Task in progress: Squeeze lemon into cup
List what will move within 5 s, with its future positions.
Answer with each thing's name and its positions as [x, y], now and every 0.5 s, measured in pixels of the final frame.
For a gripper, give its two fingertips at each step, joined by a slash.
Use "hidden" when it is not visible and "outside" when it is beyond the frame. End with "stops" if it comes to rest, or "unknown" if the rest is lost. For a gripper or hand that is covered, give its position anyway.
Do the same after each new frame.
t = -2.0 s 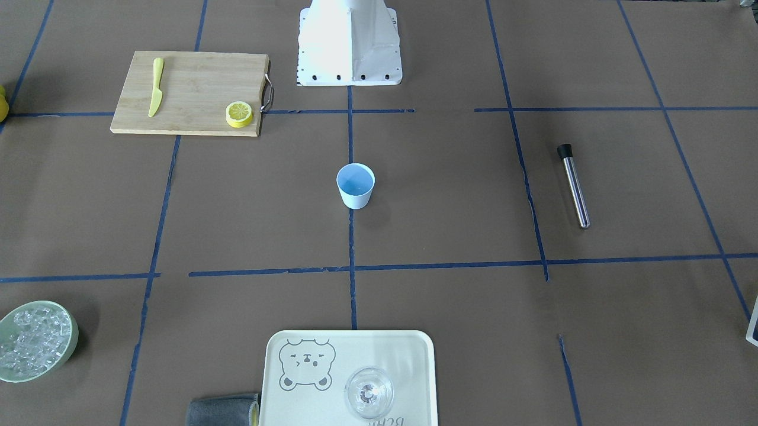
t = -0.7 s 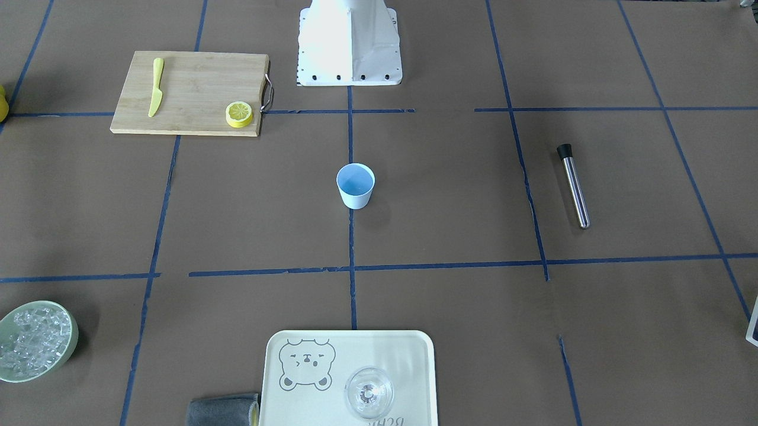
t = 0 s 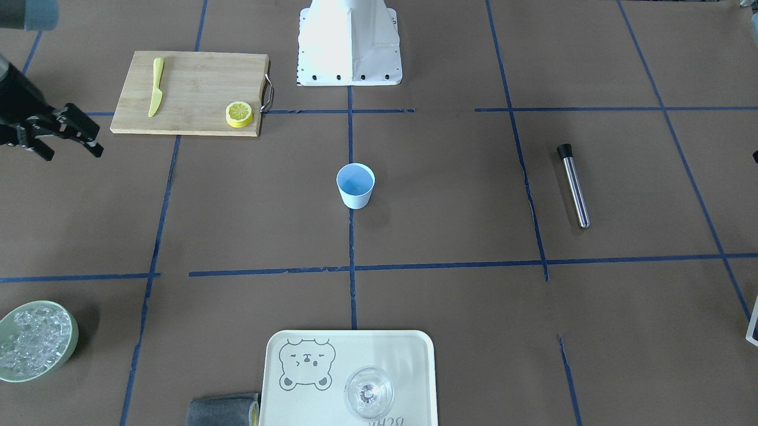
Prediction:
robot's left gripper: outside outside/[744, 164] stops
robot's right gripper: [97, 155]/[51, 158] [207, 118]/[166, 119] [248, 104]/[210, 107] [257, 109]/[220, 112] [256, 110]/[220, 113] [256, 110]/[220, 113] [254, 113]/[217, 116] [256, 116]/[219, 119] [259, 117]/[222, 119] [254, 119]/[230, 121] [250, 120]/[231, 121]

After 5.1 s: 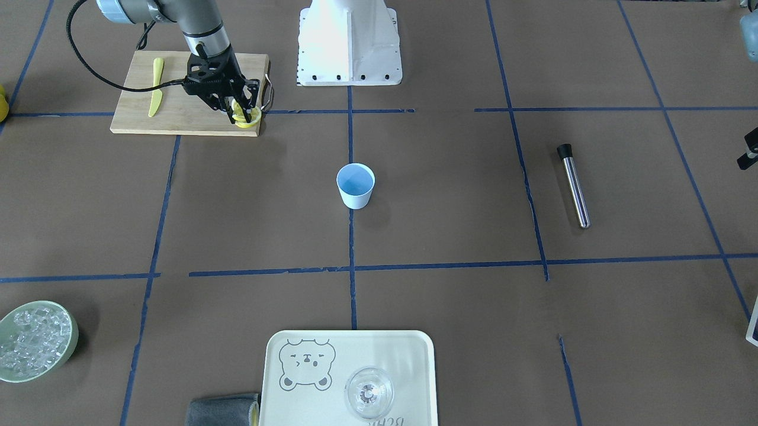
lemon slice: [238, 111] [233, 114] [241, 119] [279, 130] [317, 142] [341, 155] [350, 170] [354, 180] [355, 184] stops
robot's left gripper: outside/[743, 166] outside/[743, 165] outside/[743, 165] outside/[743, 165] outside/[743, 165] outside/[743, 165] outside/[742, 165] outside/[742, 165] outside/[742, 165] outside/[731, 171] [699, 184]/[653, 181]
robot's right gripper: [249, 120]/[231, 122] [241, 124]/[228, 125] [233, 122]/[222, 123] [248, 110]/[235, 110] [313, 130]/[300, 130] [362, 180]/[348, 178] [363, 186]/[349, 184] [360, 185]/[345, 183] [373, 182]/[335, 177] [360, 185]/[316, 179] [261, 202]/[206, 200]

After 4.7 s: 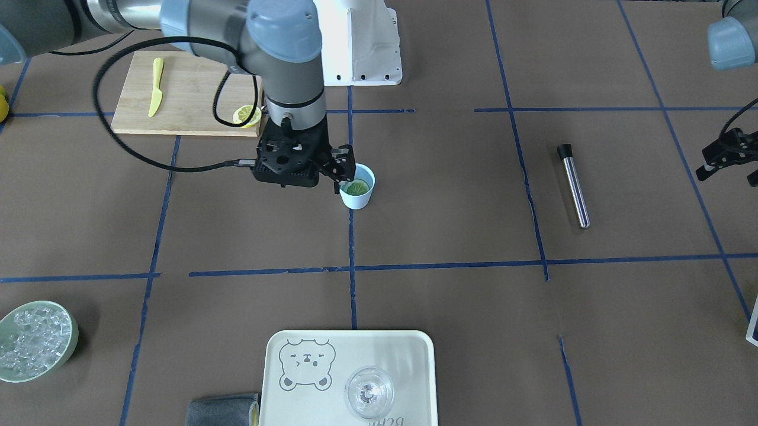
steel muddler with black tip: [573, 186] [573, 186] [573, 186] [573, 186] [573, 186] [575, 185] [580, 184] [584, 182] [577, 180] [543, 178] [508, 174]
robot's left gripper: [750, 182]/[702, 176] [676, 183]/[630, 182] [632, 186]/[589, 184] [605, 193]/[566, 190] [599, 193]/[560, 190] [600, 194]/[562, 191] [585, 194]/[568, 192] [580, 189]/[568, 188] [590, 192]/[576, 190] [575, 210]/[559, 209] [514, 184]/[497, 181]
robot's right gripper: [335, 189]/[286, 184] [204, 209]/[146, 210] [84, 211]/[20, 218] [59, 209]/outside [59, 206]/outside [60, 204]/outside [60, 202]/outside [57, 201]/outside [45, 201]/outside [15, 200]/outside outside

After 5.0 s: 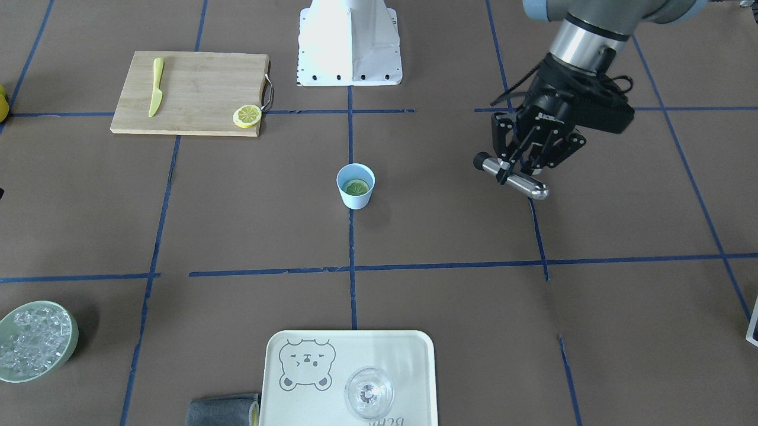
steel muddler with black tip: [510, 175] [455, 160] [400, 145] [367, 142] [362, 157] [358, 170] [359, 176] [360, 182] [359, 185] [362, 187] [379, 186]
robot's left gripper: [517, 186]/[501, 183] [439, 142]/[424, 137] [386, 134]/[370, 129] [364, 151]/[348, 147] [355, 165]/[340, 161] [363, 179]/[348, 175] [364, 192]/[349, 188] [364, 192]/[350, 188] [363, 193]/[349, 189] [363, 196]/[349, 192] [365, 186]/[351, 181]

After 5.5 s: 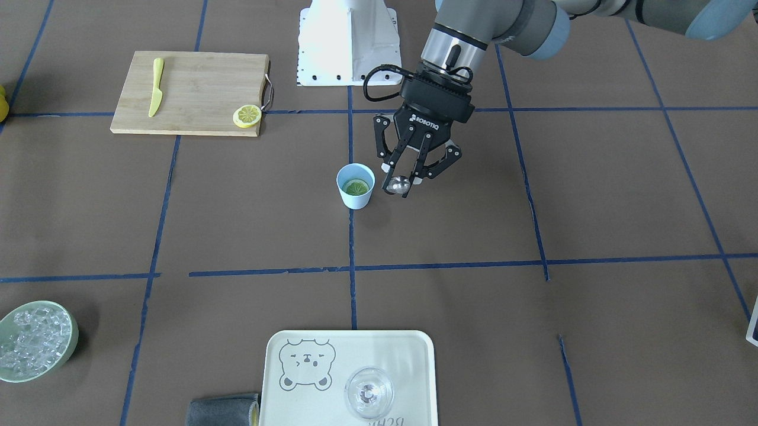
steel muddler with black tip: [397, 185] [484, 194] [553, 195] [608, 191] [626, 186] [639, 182] [634, 189] [622, 196] [614, 200] stops
robot's left gripper: [401, 196]/[385, 190] [474, 207]/[457, 200] [582, 210]/[565, 206] [620, 198]/[603, 197] [637, 187]/[622, 187] [648, 187]/[635, 188] [642, 197]/[629, 198] [631, 197]/[617, 197] [644, 196]/[607, 197] [638, 205]/[595, 203] [702, 206]/[650, 201]

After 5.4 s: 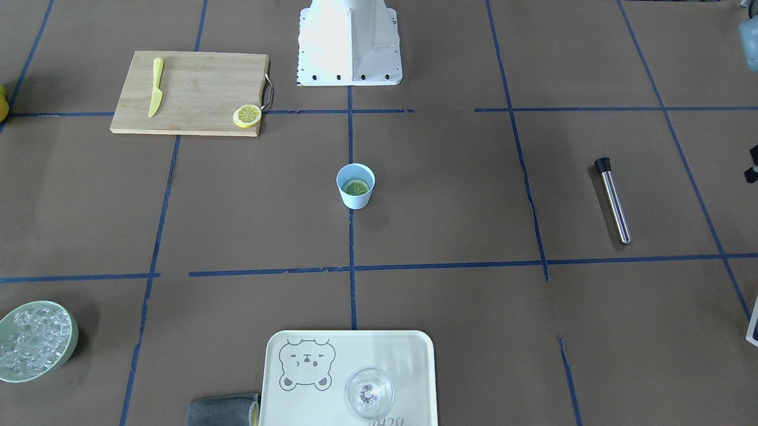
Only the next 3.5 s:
robot's left gripper: outside/[747, 180] outside outside outside stops

